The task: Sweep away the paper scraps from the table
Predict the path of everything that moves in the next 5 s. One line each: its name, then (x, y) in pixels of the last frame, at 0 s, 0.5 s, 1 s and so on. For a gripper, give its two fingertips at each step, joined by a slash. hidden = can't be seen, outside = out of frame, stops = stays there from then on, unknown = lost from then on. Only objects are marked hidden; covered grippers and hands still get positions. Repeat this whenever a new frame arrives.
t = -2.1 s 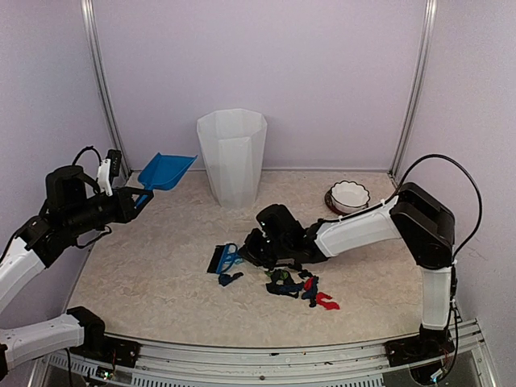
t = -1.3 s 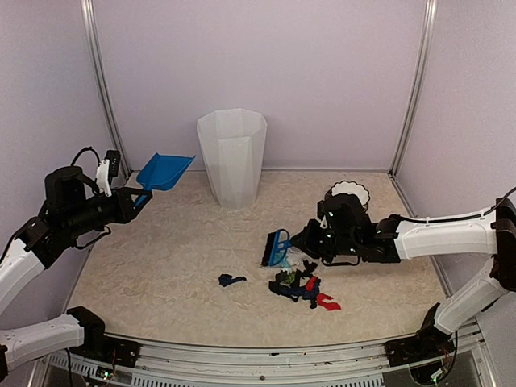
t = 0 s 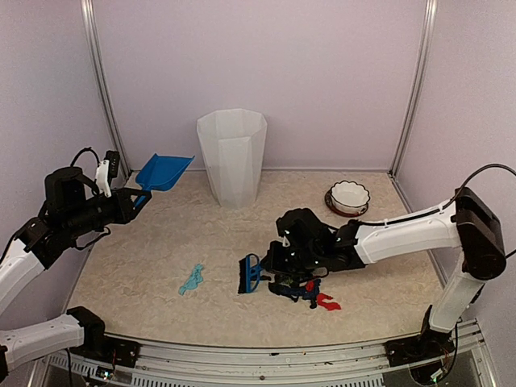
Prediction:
blue dustpan: (161, 174) (161, 174) (161, 174) (161, 174) (164, 176) (171, 182) (196, 207) (228, 254) (245, 306) (254, 322) (264, 317)
blue hand brush: (253, 273) (258, 237) (206, 244) (180, 267) (211, 275) (266, 270) (305, 250) (335, 232) (331, 233) (317, 247) (301, 263)
light blue scrap: (191, 279) (191, 279) (191, 279) (191, 280) (219, 280) (263, 277) (281, 272) (281, 271) (281, 271) (281, 271) (277, 276)
small navy scrap: (263, 277) (267, 274) (268, 273) hidden hidden (276, 277) (283, 280) stops
green scrap: (288, 279) (289, 278) (289, 277) (289, 277) hidden hidden (298, 280) stops
black scrap: (308, 268) (308, 268) (308, 268) (308, 268) hidden hidden (310, 270) (310, 270) (310, 270) (310, 270) (308, 280)
robot's left gripper: (145, 195)/(149, 195) (145, 195)/(149, 195) (145, 195)/(149, 195) (145, 196)/(149, 195) (146, 196)/(149, 195) (154, 201)/(158, 201) (175, 217)/(179, 217) (205, 264)/(209, 267) (217, 323)/(222, 327) (229, 340)/(233, 344) (240, 330)/(244, 334)
robot's right gripper: (263, 265)/(263, 265) (283, 231)/(283, 231) (215, 239)/(216, 239) (187, 262)/(188, 263) (211, 274)/(211, 274) (281, 265)/(281, 265) (321, 238)/(321, 238) (348, 225)/(349, 225) (337, 226)/(338, 226) (324, 240)/(324, 240) (304, 258)/(304, 258)

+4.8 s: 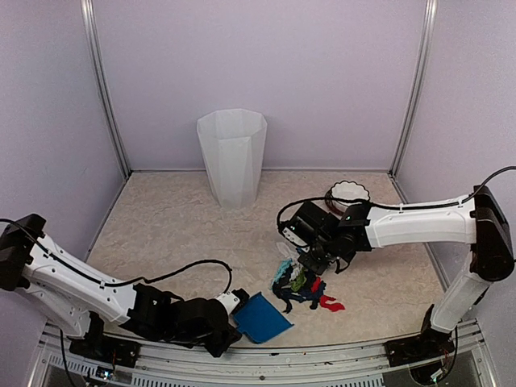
blue dustpan: (260, 320) (268, 313) (272, 309) (274, 302) (274, 291) (275, 268) (264, 218) (244, 146) (237, 108) (247, 116) (254, 108)
blue hand brush: (306, 259) (296, 269) (290, 278) (296, 274) (323, 249) (335, 240) (337, 239) (335, 236) (331, 238) (329, 243) (327, 244)
light blue scrap: (281, 271) (272, 282) (267, 288) (263, 287) (263, 274) (263, 247) (252, 199) (231, 126) (225, 93) (235, 107) (240, 105)
small navy scrap: (284, 280) (277, 290) (270, 300) (265, 302) (263, 290) (263, 264) (252, 216) (230, 143) (225, 105) (232, 114) (236, 111)
large navy scrap: (291, 296) (292, 300) (290, 305) (289, 304) (289, 292) (291, 265) (282, 214) (262, 137) (253, 101) (258, 107) (259, 99)
green scrap: (298, 281) (291, 289) (283, 298) (278, 298) (278, 286) (280, 260) (270, 210) (250, 136) (240, 100) (247, 109) (249, 101)
white scrap: (289, 255) (279, 264) (274, 275) (271, 278) (272, 269) (269, 267) stops
black scrap: (310, 273) (305, 287) (300, 296) (297, 297) (297, 284) (303, 272) stops
small red scrap: (316, 284) (315, 290) (314, 299) (313, 302) (312, 298) stops
twisted dark blue scrap: (316, 295) (317, 299) (319, 306) (320, 310) stops
robot's left gripper: (234, 333)/(239, 336) (248, 326)/(252, 329) (251, 321)/(256, 324) (252, 320)/(256, 323) (252, 312)/(256, 315) (252, 283)/(256, 285) (247, 240)/(252, 243) (227, 166)/(233, 167) (221, 121)/(225, 121) (228, 128)/(231, 126) (236, 123)/(237, 119)
robot's right gripper: (310, 254)/(310, 254) (296, 271)/(296, 270) (288, 284)/(288, 283) (293, 268)/(293, 267) (337, 231)/(337, 231) (344, 237)/(345, 236) (348, 235)/(349, 235) (345, 233)/(346, 232) (341, 235)/(342, 234) (340, 241)/(340, 241) (338, 241)/(339, 241)

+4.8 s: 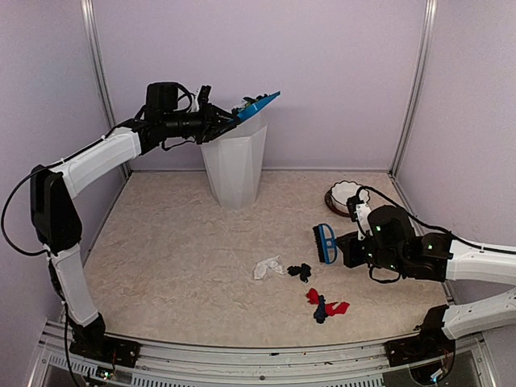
blue dustpan: (254, 109) (254, 106) (249, 108) (245, 109) (237, 101) (231, 107) (232, 151) (233, 196) (236, 220) stops
blue hand brush: (327, 244) (327, 244) (326, 244) (325, 244) (322, 242) (314, 244) (299, 252) (284, 261) (292, 269) (317, 257) (346, 267)
white scrap: (268, 268) (268, 268) (268, 268) (268, 268) (268, 268) (269, 268) (273, 268) (277, 269) (294, 274) (306, 277) (306, 277)
black scrap: (300, 272) (300, 272) (300, 272) (300, 272) (300, 272) (300, 272) (300, 272) (300, 272) (310, 277) (319, 280) (321, 281)
robot's left gripper: (236, 125)/(238, 122) (241, 123)/(240, 118) (236, 108)/(234, 103) (234, 120)/(232, 116) (225, 120)/(224, 115) (205, 131)/(206, 128) (195, 197)/(199, 197) (201, 230)/(205, 232) (211, 238)/(215, 241) stops
robot's right gripper: (338, 240)/(339, 240) (338, 241)/(339, 241) (338, 240)/(338, 240) (337, 240)/(337, 240) (338, 239)/(338, 238) (318, 238)/(318, 238) (274, 248)/(275, 248) (277, 255)/(278, 256) (308, 264)/(308, 265) (328, 248)/(329, 249) (358, 259)/(358, 259)

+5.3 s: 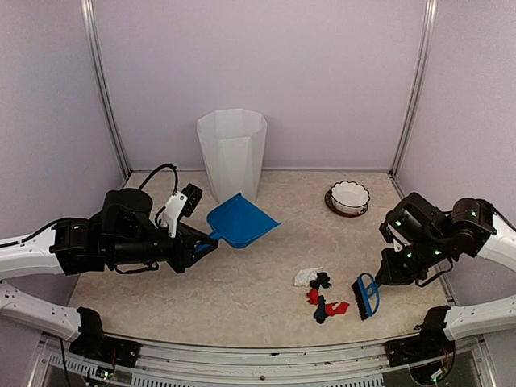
blue dustpan: (239, 223) (246, 255) (254, 288) (260, 311) (266, 315) (275, 302) (279, 296) (270, 302) (265, 313) (266, 312) (268, 311)
blue hand brush: (368, 294) (353, 291) (339, 287) (342, 277) (347, 265) (326, 268) (299, 276) (315, 265) (334, 289) (312, 292) (290, 295)
white scrap: (306, 277) (305, 276) (304, 275) (304, 274) (304, 274) (295, 280) (274, 295) (264, 299) (258, 310) stops
black scrap: (321, 281) (319, 278) (318, 275) (318, 273) (320, 273) (312, 279) (292, 292) (281, 298) (276, 308) (274, 306) (271, 304)
small red scrap: (312, 296) (308, 294) (305, 293) (303, 292) (303, 292) (301, 296) (294, 306) (284, 312) (277, 324) stops
curved red scrap: (336, 308) (327, 301) (318, 295) (314, 293) (315, 293) (314, 296) (311, 300) (302, 299) (298, 302) (288, 301) (279, 300)
twisted dark blue scrap: (320, 310) (317, 309) (314, 308) (313, 308) (313, 309) (314, 310) (315, 312) (306, 315) (299, 324) (302, 324) (304, 323)
robot's left gripper: (212, 241)/(216, 244) (217, 255)/(220, 258) (224, 292)/(227, 296) (231, 327)/(235, 331) (241, 324)/(245, 328) (252, 312)/(256, 316) (257, 308)/(260, 311) (246, 312)/(249, 316) (239, 325)/(242, 329) (240, 327)/(243, 330) (242, 323)/(246, 327)
robot's right gripper: (378, 279)/(379, 279) (373, 293)/(373, 294) (346, 282)/(347, 283) (358, 264)/(359, 265) (355, 254)/(356, 254) (327, 254)/(327, 253) (296, 272)/(296, 272) (317, 252)/(318, 252) (337, 279)/(338, 279) (321, 293)/(321, 292) (292, 287)/(293, 286)

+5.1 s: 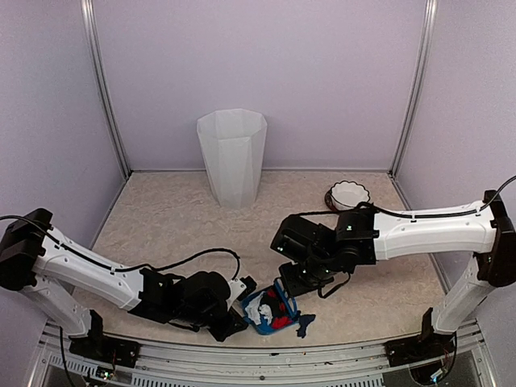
blue dustpan: (268, 310) (266, 305) (264, 308) (260, 314) (258, 319) (256, 319) (255, 310) (249, 302) (245, 294) (242, 286) (238, 276)
blue hand brush: (286, 296) (288, 289) (314, 293) (317, 305) (293, 304) (282, 296) (289, 280) (277, 269) (275, 266) (272, 263) (271, 256)
white scrap: (258, 310) (254, 306) (252, 308) (248, 313) (246, 318) (244, 318) (242, 309) (236, 302) (233, 295) (230, 288) (225, 279)
black scrap: (271, 304) (267, 302) (267, 303) (262, 308) (260, 313) (257, 313) (255, 305) (249, 297) (246, 291) (243, 284) (240, 275)
small red scrap: (280, 322) (270, 320) (268, 322) (264, 328) (262, 334) (259, 333) (256, 324) (252, 316) (249, 308) (246, 299) (243, 289)
curved red scrap: (277, 300) (272, 294) (277, 291) (272, 292) (265, 292) (262, 289) (264, 284) (261, 279) (254, 274) (247, 270) (240, 263)
twisted dark blue scrap: (304, 323) (302, 321) (302, 321) (296, 321) (282, 321) (273, 317) (272, 307) (265, 299) (262, 291) (259, 283) (256, 273)
robot's left gripper: (242, 322)/(245, 325) (241, 318)/(245, 321) (238, 319)/(242, 322) (232, 330)/(236, 333) (230, 336)/(233, 339) (230, 331)/(234, 334) (229, 324)/(233, 326) (225, 317)/(229, 319) (227, 311)/(231, 314) (225, 307)/(229, 309) (218, 297)/(222, 299)
robot's right gripper: (289, 286)/(290, 286) (282, 276)/(283, 276) (329, 277)/(330, 276) (327, 297)/(327, 297) (295, 293)/(296, 293) (280, 293)/(280, 293) (291, 269)/(292, 269) (280, 261)/(280, 260) (268, 275)/(268, 275) (265, 273)/(266, 273) (273, 254)/(274, 253)

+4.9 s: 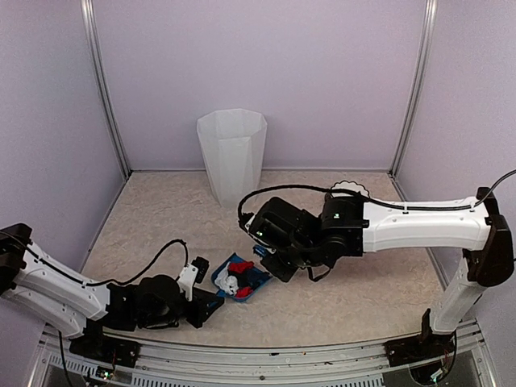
blue dustpan: (239, 279) (235, 238) (232, 196) (229, 154) (233, 130) (238, 111) (239, 99) (237, 90) (234, 78) (231, 67) (221, 73)
blue hand brush: (269, 260) (282, 257) (295, 258) (308, 259) (307, 262) (303, 264) (301, 265) (302, 263) (303, 259) (305, 256) (308, 245)
white scrap: (227, 281) (222, 241) (219, 199) (217, 156) hidden hidden hidden hidden hidden hidden hidden
black scrap: (240, 277) (237, 237) (235, 193) (233, 150) hidden hidden (236, 119) hidden hidden hidden hidden
small red scrap: (244, 292) (242, 250) (240, 205) (239, 160) hidden hidden hidden hidden hidden hidden hidden
curved red scrap: (240, 266) (236, 226) (232, 184) (227, 141) (227, 124) (229, 111) hidden hidden hidden hidden hidden
twisted dark blue scrap: (256, 277) (254, 234) (251, 190) (249, 145) (243, 124) (236, 108) (242, 104) hidden hidden hidden hidden
robot's left gripper: (218, 298)/(222, 300) (210, 277)/(214, 279) (206, 230)/(210, 231) (210, 176)/(215, 176) (224, 137)/(228, 136) (229, 130)/(231, 126) (232, 120)/(232, 115) (230, 109)/(227, 104) (233, 106)/(229, 102) (225, 93)/(221, 89) (195, 109)/(193, 105)
robot's right gripper: (272, 255)/(273, 255) (297, 238)/(297, 238) (322, 245)/(322, 244) (317, 254)/(318, 254) (313, 260)/(313, 260) (309, 260)/(310, 259) (309, 259)/(309, 259) (309, 259)/(309, 259) (309, 258)/(309, 258) (314, 250)/(314, 250) (318, 237)/(318, 237)

